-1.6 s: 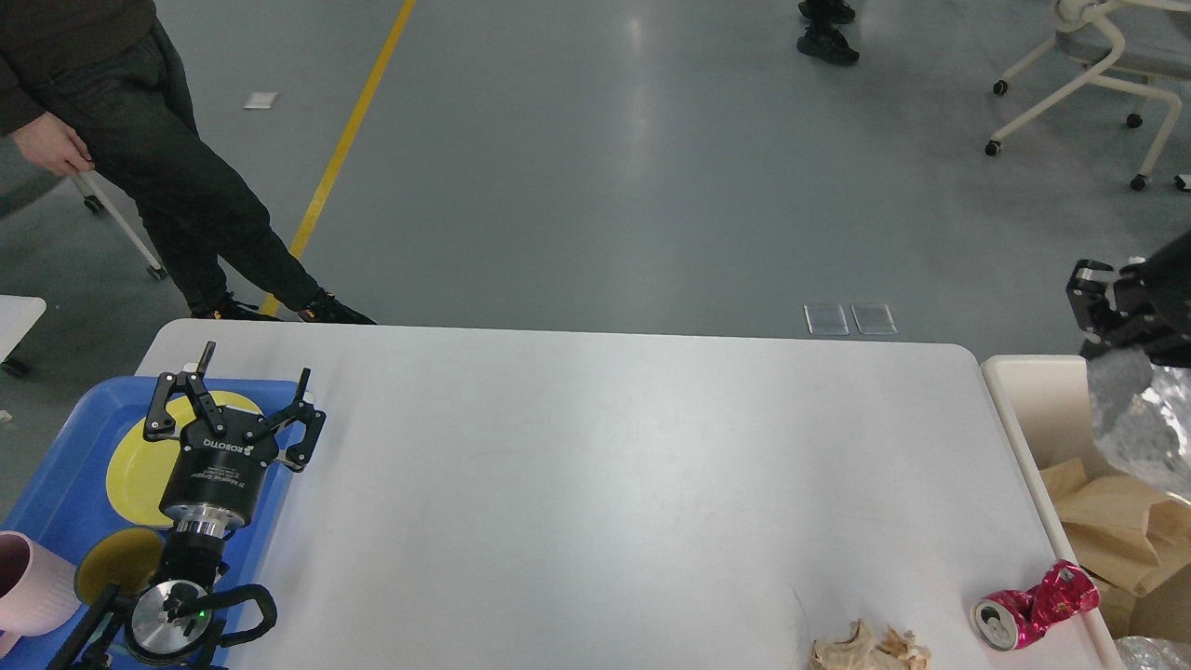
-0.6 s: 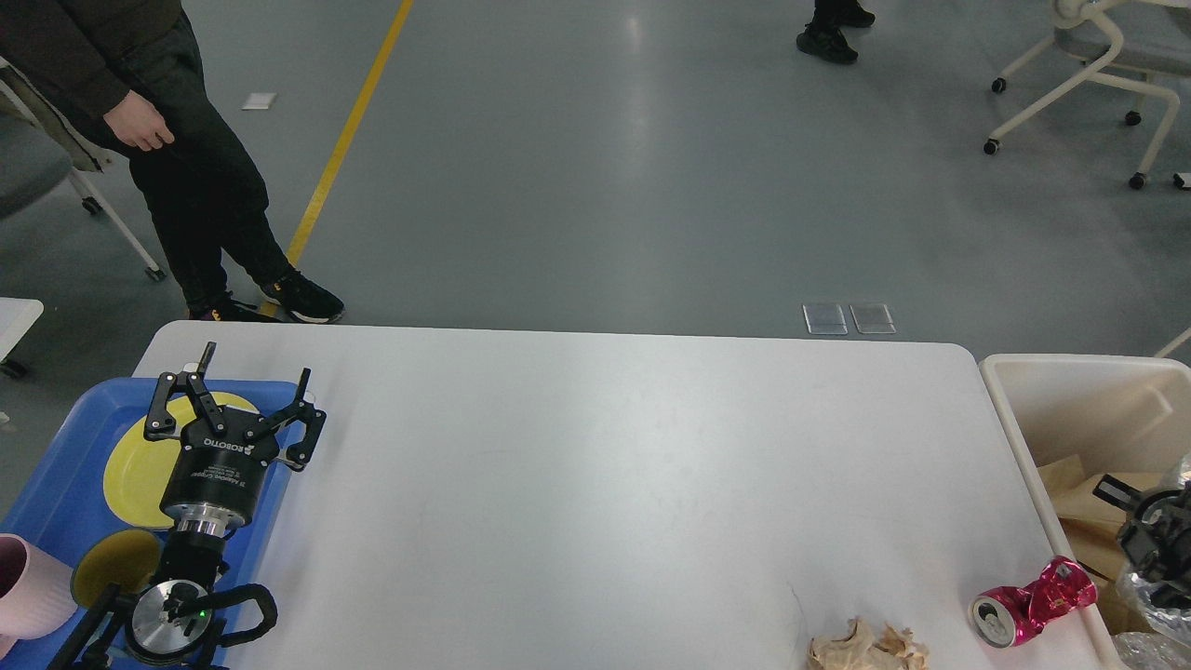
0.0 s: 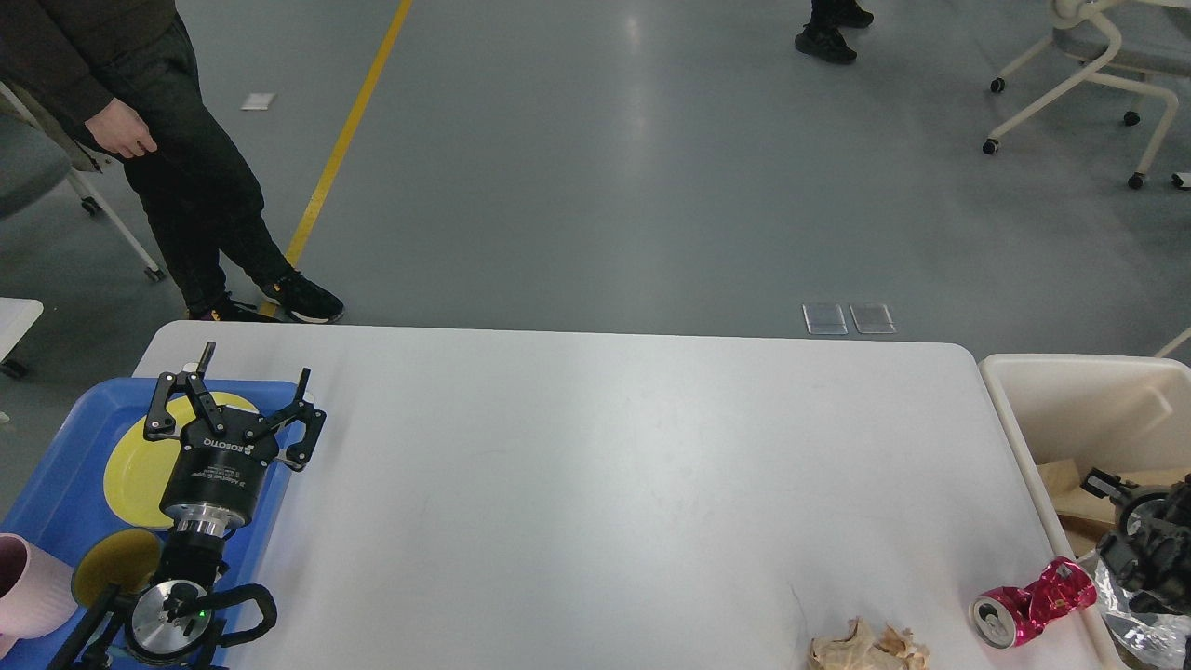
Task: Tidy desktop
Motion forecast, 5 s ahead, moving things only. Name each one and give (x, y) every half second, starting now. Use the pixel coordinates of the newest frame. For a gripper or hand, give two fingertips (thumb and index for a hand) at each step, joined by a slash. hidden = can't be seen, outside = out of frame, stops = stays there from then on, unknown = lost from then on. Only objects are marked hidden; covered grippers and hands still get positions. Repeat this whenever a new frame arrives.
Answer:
crumpled brown paper ball: (869, 653) (869, 653) (869, 653) (869, 653) (869, 653) (869, 653) (869, 653) hidden hidden (917, 480) (982, 428)
hand on the left: (151, 136)/(154, 151) (116, 146)/(118, 162) (82, 156)/(81, 174) (44, 167)/(43, 183) (11, 173)/(6, 186) outside (6, 233)/(12, 243) (4, 231)/(11, 241) (4, 231)/(11, 240) (4, 231)/(11, 240) outside
robot's right gripper: (1107, 479)/(1188, 523) (1093, 415)/(1171, 459) (964, 348)/(1064, 362) (920, 416)/(1042, 418) (874, 526)/(979, 540) (802, 653)/(891, 667) outside outside outside (890, 497)/(890, 497) (951, 414)/(951, 414)

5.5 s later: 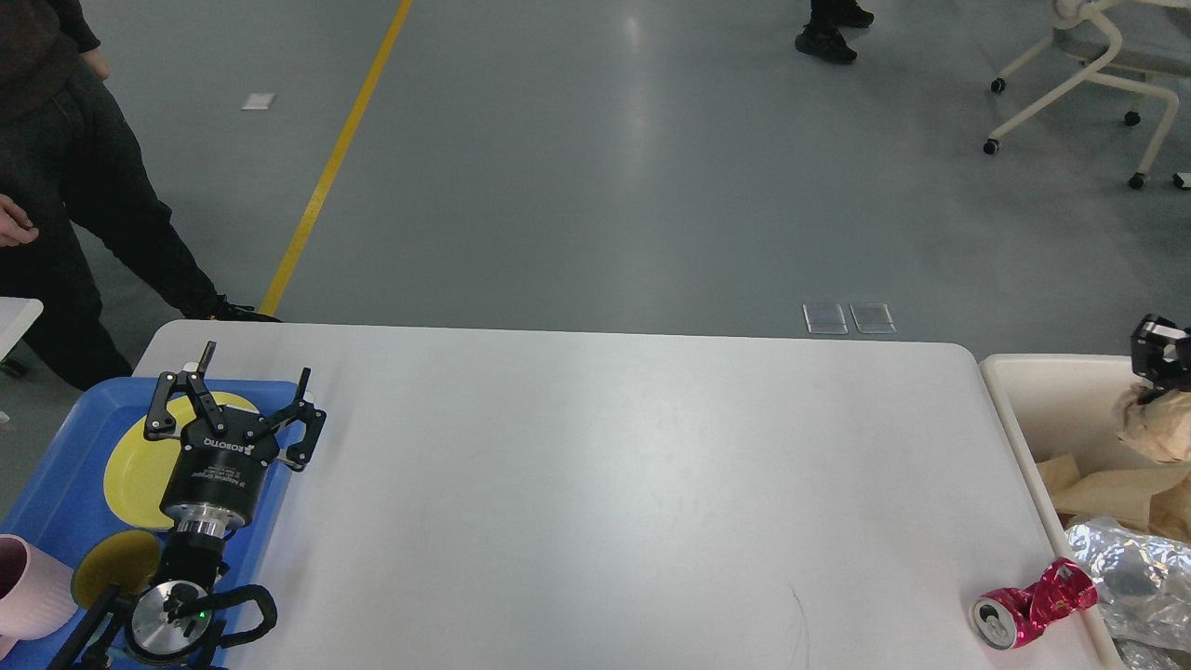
crumpled brown paper ball: (1161, 423) (1148, 555) hidden hidden (1122, 607) (1122, 607) (1122, 607) (1122, 607) hidden hidden hidden
robot's right gripper: (1162, 414)/(1162, 414) (1163, 538)/(1163, 538) (1115, 567)/(1171, 602) (1115, 549)/outside (1099, 499)/(1184, 547) (968, 376)/(1071, 403) (906, 402)/(1029, 414) (971, 453)/(1063, 491) (989, 549)/(1068, 618) (999, 573)/(1055, 637) (1010, 617)/(1010, 617)

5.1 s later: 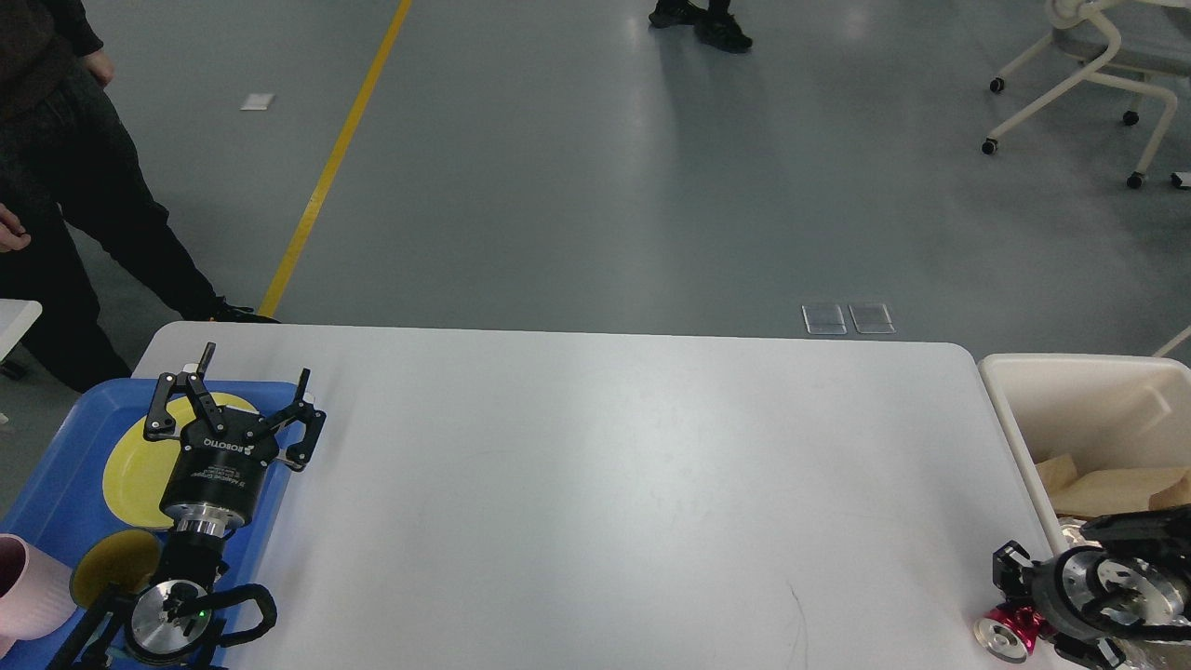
crushed red soda can: (1035, 616) (1035, 610) (1061, 571) (1098, 513) (1144, 478) hidden hidden hidden hidden (1118, 607) hidden
hand on the left: (22, 225)/(30, 238) (22, 225)/(30, 238) (23, 225)/(30, 238) (24, 225)/(31, 238) (24, 225)/(32, 238) (24, 224)/(32, 237) (23, 225)/(31, 238) (22, 225)/(30, 238) (22, 224)/(30, 237) (22, 223)/(30, 236) (43, 211)/(50, 224)
robot's right gripper: (1009, 617)/(1009, 617) (1013, 607)/(1013, 607) (1005, 590)/(1005, 590) (1021, 482)/(1021, 482) (1117, 470)/(1117, 470) outside (1181, 567)/outside (1151, 563)/outside outside (1019, 239)/(975, 305) (952, 266)/(882, 311)

